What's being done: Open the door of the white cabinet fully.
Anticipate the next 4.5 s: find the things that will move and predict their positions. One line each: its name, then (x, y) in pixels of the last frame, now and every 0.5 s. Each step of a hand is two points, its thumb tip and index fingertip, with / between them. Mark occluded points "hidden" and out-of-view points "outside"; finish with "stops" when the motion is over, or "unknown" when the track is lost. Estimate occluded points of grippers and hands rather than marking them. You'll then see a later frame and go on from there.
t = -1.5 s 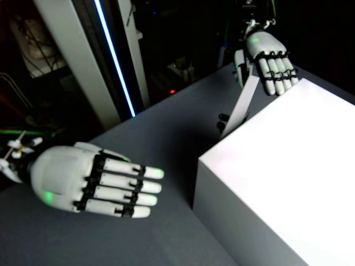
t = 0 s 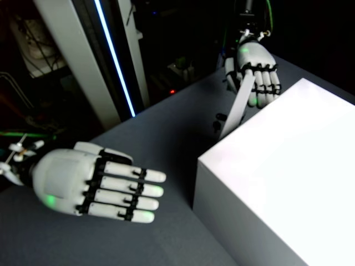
white cabinet door: (226, 135) (219, 133) (210, 132) (198, 134) (183, 141) (169, 147) (160, 151) stops
left robot hand: (132, 162)/(165, 177) (132, 161)/(165, 178) (131, 161)/(164, 179) (132, 161)/(164, 179) (132, 162)/(164, 180) (133, 163)/(165, 180) (133, 163)/(165, 180) (133, 162)/(166, 180) (133, 164)/(165, 182) (130, 167)/(160, 186)
right robot hand: (236, 93)/(252, 105) (227, 92)/(239, 105) (221, 92)/(225, 106) (214, 95)/(210, 111) (204, 101)/(190, 118) (193, 108)/(171, 126) (185, 112)/(158, 129) (186, 110)/(160, 125) (208, 95)/(194, 109) (237, 80)/(247, 87)

